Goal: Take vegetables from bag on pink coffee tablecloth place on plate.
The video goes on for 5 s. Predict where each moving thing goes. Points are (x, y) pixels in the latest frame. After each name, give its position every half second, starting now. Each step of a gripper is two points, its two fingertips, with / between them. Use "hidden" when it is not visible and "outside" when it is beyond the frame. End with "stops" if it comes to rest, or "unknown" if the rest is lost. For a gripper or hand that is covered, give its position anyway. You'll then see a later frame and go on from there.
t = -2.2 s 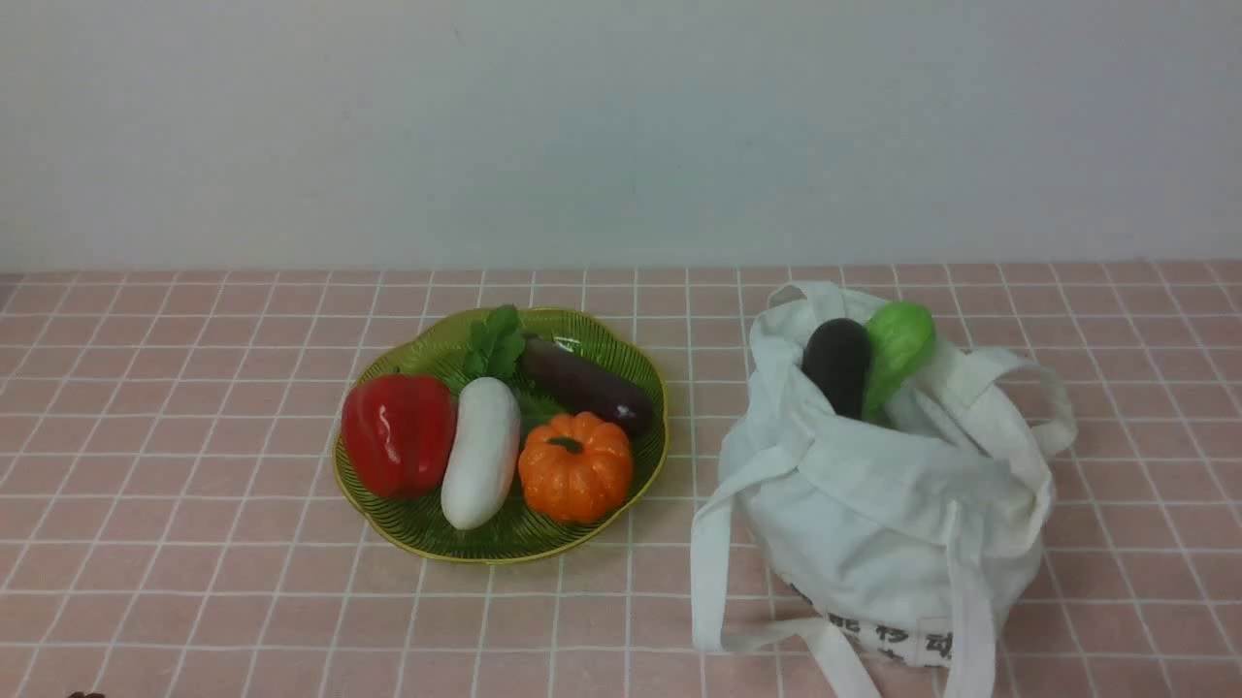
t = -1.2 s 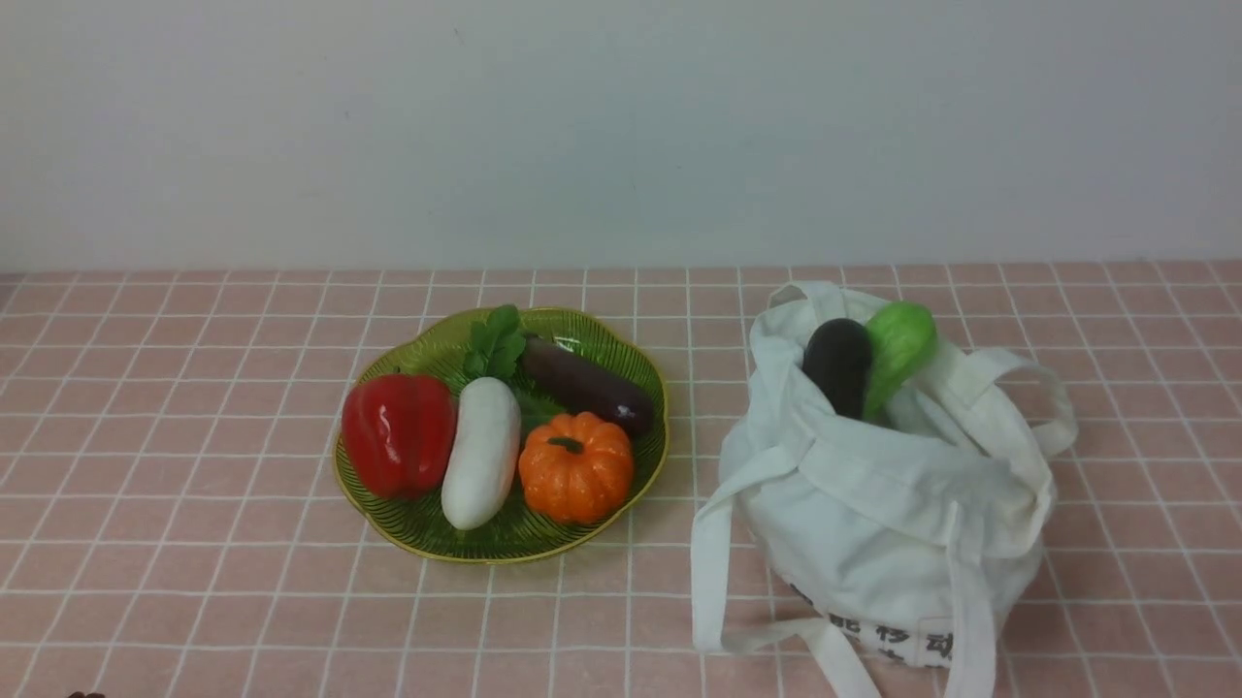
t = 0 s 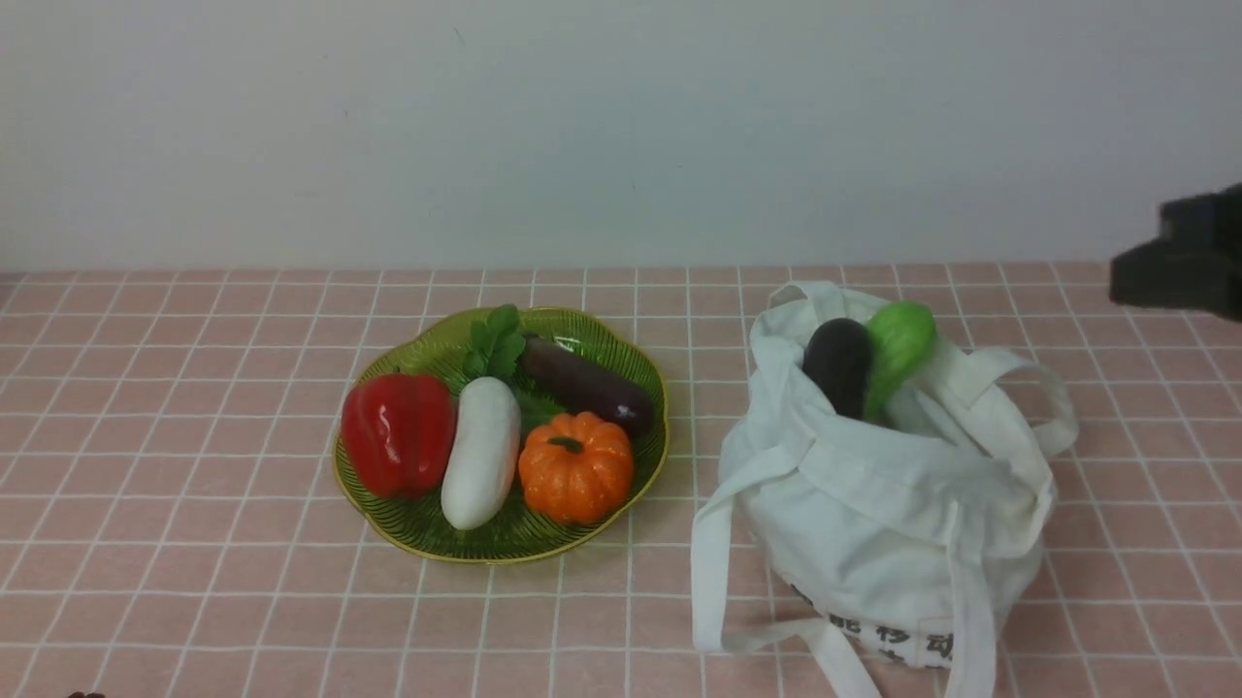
light green cucumber: (887, 364) (887, 364) (898, 343) (909, 321) (936, 330) (928, 382) (921, 397) (920, 403) (924, 411) (977, 207) (823, 243)
white cloth tote bag: (889, 489) (889, 489) (891, 476) (894, 463) (903, 453) (902, 467) stops
robot's right gripper: (1146, 278)/(1146, 278) (929, 298)/(958, 300) (867, 322)/(936, 326) (885, 307)/(937, 307) (953, 225)/(1012, 217) (921, 338)/(976, 334) (919, 297)/(1009, 301) (906, 370)/(986, 378) (887, 392)/(947, 399) (954, 176)/(1022, 179) (637, 92)/(702, 90)

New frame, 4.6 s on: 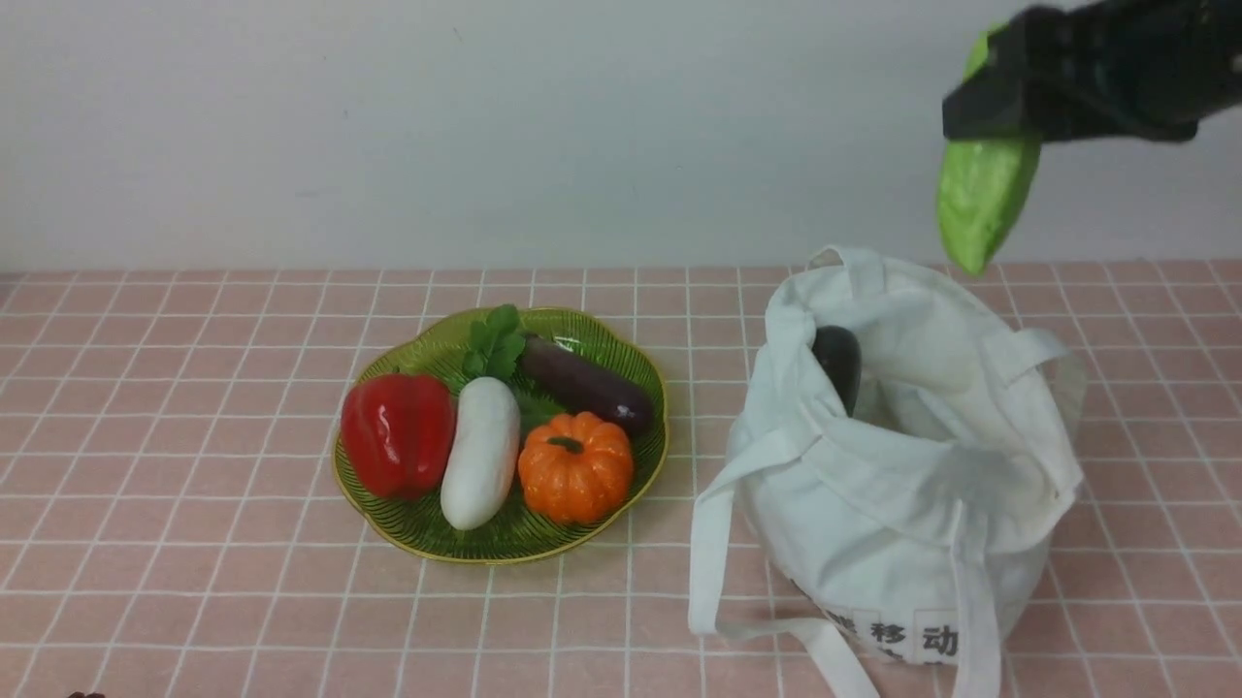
light green cucumber: (990, 155) (781, 264) (572, 374) (529, 389) (529, 382) stops
robot's right gripper: (951, 84)/(1020, 92) (564, 175)/(627, 166) (493, 356)/(545, 344) (479, 360)/(554, 344) (545, 69)/(588, 58) outside outside outside outside outside outside

